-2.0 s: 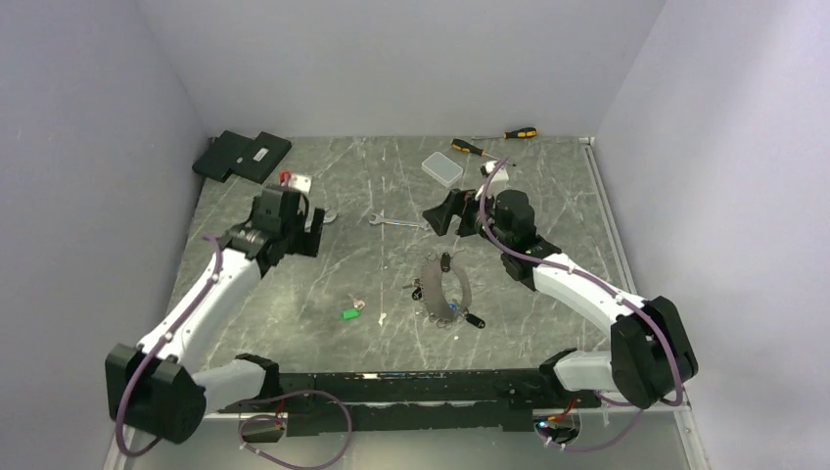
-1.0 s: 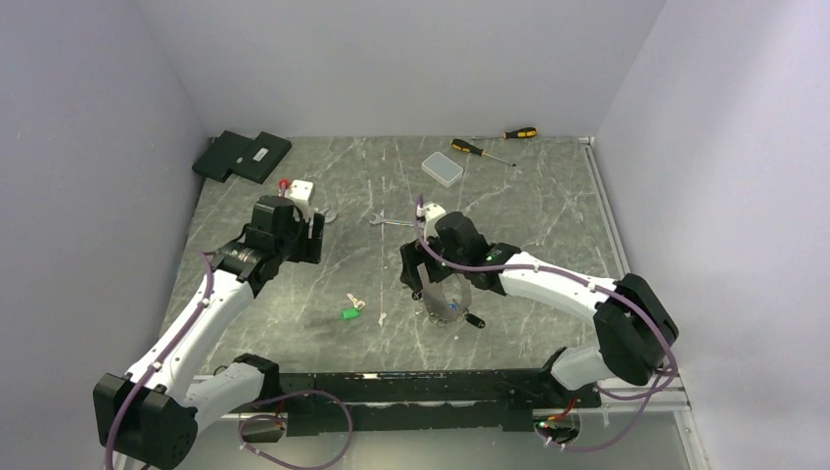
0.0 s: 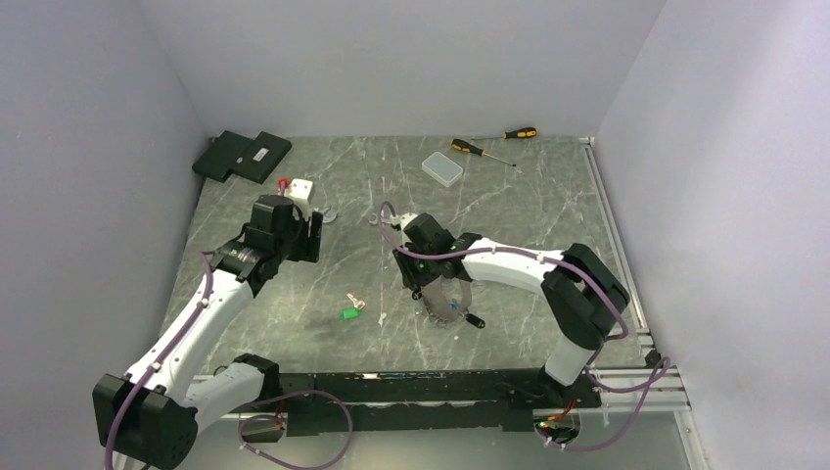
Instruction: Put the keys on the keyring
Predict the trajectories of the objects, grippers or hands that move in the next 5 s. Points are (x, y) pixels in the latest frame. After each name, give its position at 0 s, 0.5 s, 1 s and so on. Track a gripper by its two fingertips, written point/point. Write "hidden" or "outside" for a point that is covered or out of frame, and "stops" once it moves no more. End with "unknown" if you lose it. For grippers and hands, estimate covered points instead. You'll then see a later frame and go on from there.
large metal keyring with black-tagged keys: (445, 290) (445, 290) (445, 290) (440, 285) (435, 279) (429, 275) (420, 267) stops
key with blue tag: (453, 306) (453, 306) (454, 306) (446, 307) (438, 308) (435, 304) (429, 297) stops
robot's right gripper: (405, 283)/(415, 278) (408, 285)/(416, 280) (413, 282)/(416, 280) (413, 276)/(413, 276) (410, 264)/(410, 264) (403, 260)/(403, 260) (393, 250)/(404, 245) (397, 280)/(408, 273) (395, 288)/(405, 282) (394, 288)/(401, 284) (394, 289)/(398, 286)

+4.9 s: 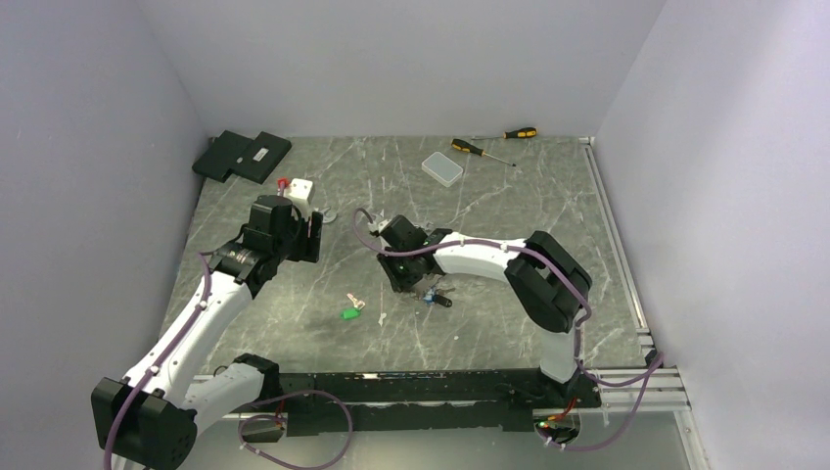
large metal keyring with black-tagged keys: (419, 271) (418, 273) (410, 276) (403, 290) (415, 329) (420, 341) (420, 341) (420, 339) (416, 328) (406, 308) (398, 291)
key with blue tag: (429, 297) (428, 298) (419, 301) (414, 302) (413, 299) (412, 299) (412, 299) hidden hidden hidden (396, 258)
robot's left gripper: (290, 237)/(317, 243) (290, 237)/(317, 243) (290, 237)/(316, 242) (299, 226)/(324, 236) (330, 233)/(349, 251) (325, 232)/(345, 247) (319, 233)/(339, 245) stops
robot's right gripper: (394, 289)/(399, 286) (397, 287)/(397, 287) (390, 292)/(390, 292) (399, 282)/(399, 282) (402, 275)/(402, 275) (413, 306)/(426, 293) (431, 324)/(448, 312) (421, 324)/(436, 310) (420, 302)/(427, 296) (406, 267)/(422, 253) (425, 267)/(441, 258)

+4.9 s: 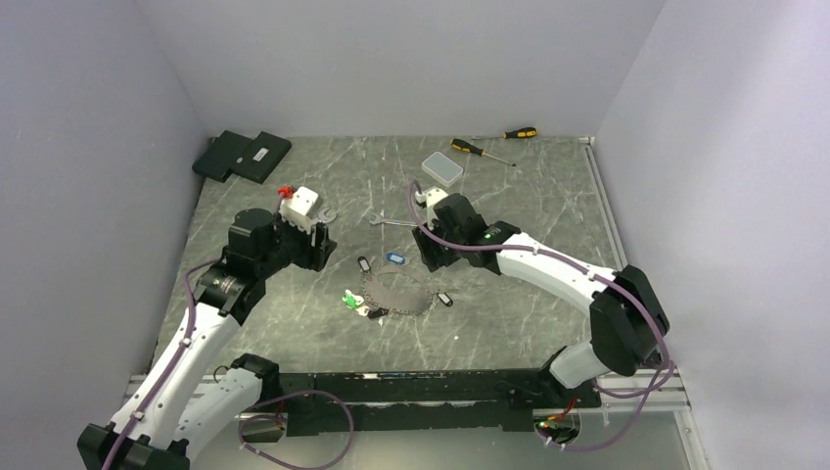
robot's left gripper: (314, 231)/(335, 243) (314, 231)/(335, 243) (313, 233)/(335, 245) (313, 233)/(335, 245) (313, 233)/(335, 245) (313, 233)/(335, 245) (314, 233)/(335, 245) (327, 235)/(346, 250) (366, 260)/(373, 282) (377, 275)/(380, 301) (375, 270)/(380, 288)
robot's right gripper: (423, 260)/(441, 250) (414, 313)/(425, 303) (415, 325)/(424, 317) (409, 325)/(419, 310) (406, 317)/(411, 306) (408, 310)/(408, 310) (405, 297)/(405, 297) (406, 292)/(406, 292) (399, 290)/(399, 290) (395, 286)/(395, 286) (392, 282)/(392, 282)

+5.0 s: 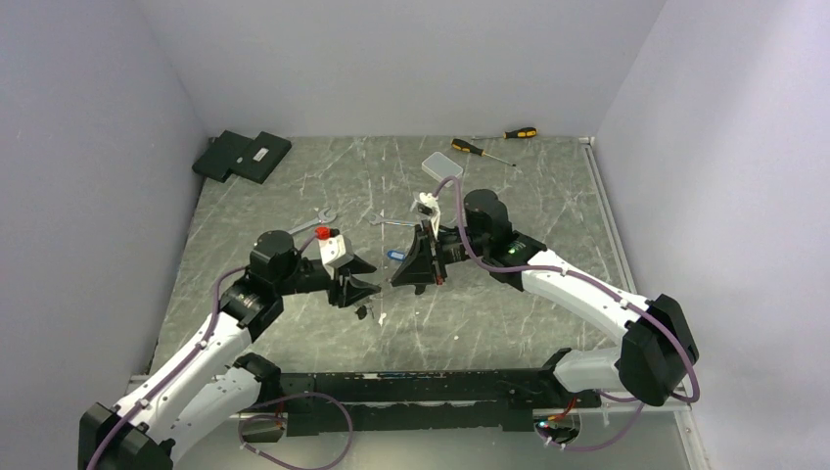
large metal keyring with black-tagged keys: (383, 293) (377, 289) (372, 284) (370, 282) (383, 290) (385, 300) (377, 306) (378, 302) (376, 303) (375, 295) (378, 291)
robot's right gripper: (391, 281)/(391, 281) (387, 271)/(387, 271) (383, 263)/(383, 263) (372, 262)/(372, 262) (384, 263)/(384, 263) (386, 281)/(386, 281) (384, 282)/(384, 282) (383, 282)/(383, 282) (384, 283)/(382, 272) (390, 284)/(391, 272) (378, 281)/(379, 272)

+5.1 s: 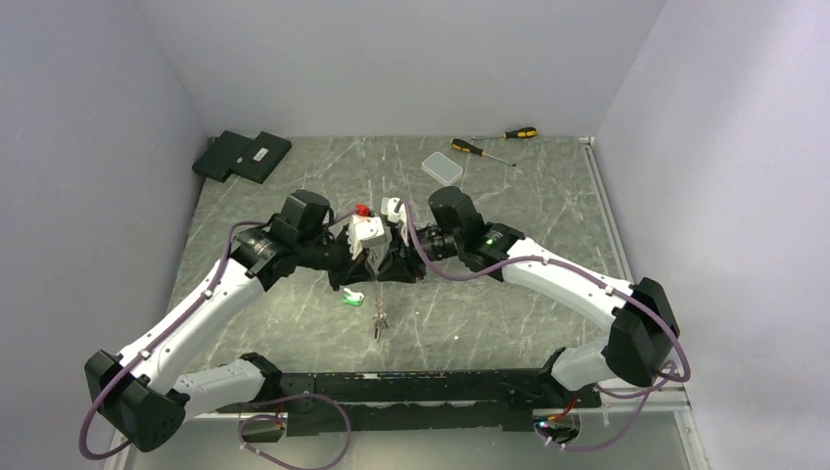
large metal keyring with black-tagged keys: (379, 291) (379, 294) (379, 291) (379, 288) (377, 291) (380, 283) (386, 272) (389, 269) stops
robot's left gripper: (374, 277)/(374, 277) (375, 277)/(375, 277) (374, 271)/(374, 271) (374, 271)/(374, 271) (374, 271)/(374, 271) (369, 265)/(372, 278) (368, 252)/(375, 275) (376, 245)/(379, 257) (386, 246)/(387, 252) stops
robot's right gripper: (377, 278)/(378, 271) (376, 277)/(377, 269) (379, 278)/(380, 269) (376, 274)/(376, 267) (375, 271)/(375, 271) (379, 271)/(379, 271) (387, 249)/(387, 249) (394, 244)/(394, 244) (394, 249)/(394, 249) (393, 245)/(393, 245) (391, 241)/(391, 241)

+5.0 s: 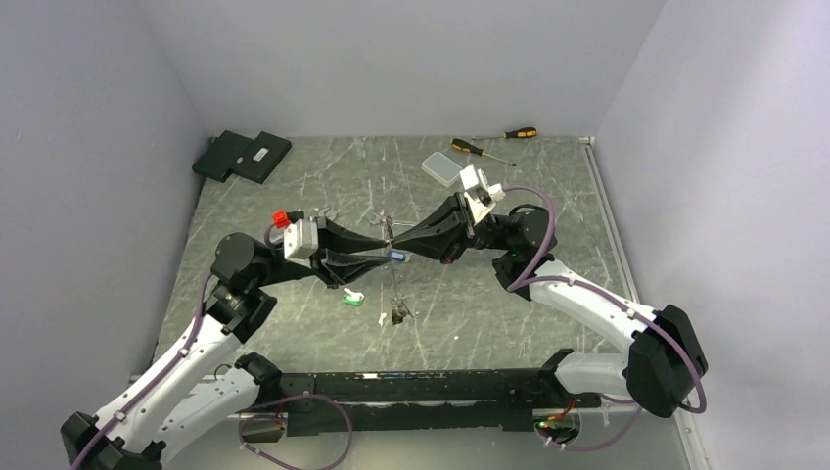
robot's right gripper: (391, 241)/(391, 241) (391, 243)/(391, 243) (392, 249)/(391, 238) (397, 260)/(397, 248) (392, 260)/(392, 251) (390, 256)/(390, 255) (391, 254)/(391, 254) (393, 254)/(393, 253) (393, 254)/(393, 254) (391, 255)/(391, 255) (391, 263)/(391, 247)

